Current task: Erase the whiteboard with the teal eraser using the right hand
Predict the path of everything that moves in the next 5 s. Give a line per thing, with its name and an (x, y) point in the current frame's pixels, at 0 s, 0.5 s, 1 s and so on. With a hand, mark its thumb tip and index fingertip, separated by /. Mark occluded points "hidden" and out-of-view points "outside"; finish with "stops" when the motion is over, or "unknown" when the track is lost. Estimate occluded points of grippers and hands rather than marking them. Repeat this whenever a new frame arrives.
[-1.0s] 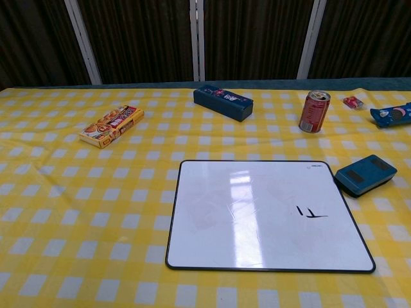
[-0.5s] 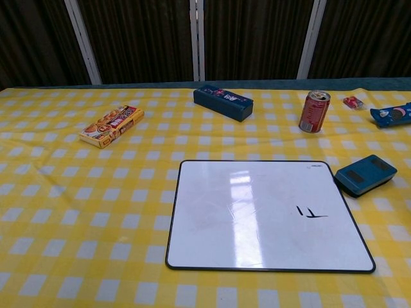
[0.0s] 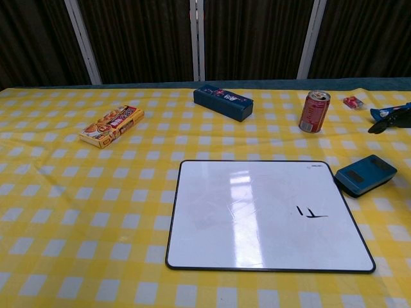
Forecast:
teal eraser: (365, 175) (363, 174) (358, 172) (329, 173) (308, 193) (313, 214) (330, 240) (313, 197) (320, 207) (328, 236) (321, 212)
right hand: (410, 173)/(369, 132) (389, 180)/(345, 149) (369, 182)/(338, 159) (339, 184)/(310, 160) (318, 202)/(287, 184) (323, 223)/(290, 206) (342, 250)/(304, 232) (320, 207)/(288, 189) (328, 218)/(294, 199) (340, 248)/(301, 228) (330, 223)/(296, 203)

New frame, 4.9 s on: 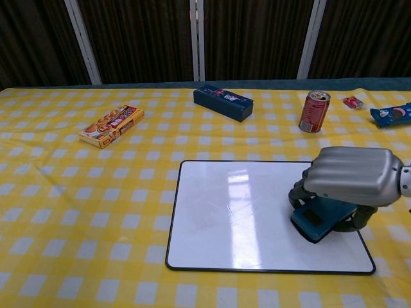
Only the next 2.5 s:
teal eraser: (324, 216) (313, 196) (310, 222) (326, 173) (371, 158) (356, 164)
right hand: (333, 227)/(297, 207) (320, 207)/(288, 188) (319, 234)/(282, 214) (332, 186)/(299, 163) (376, 169)/(351, 147) (383, 171)/(330, 115)

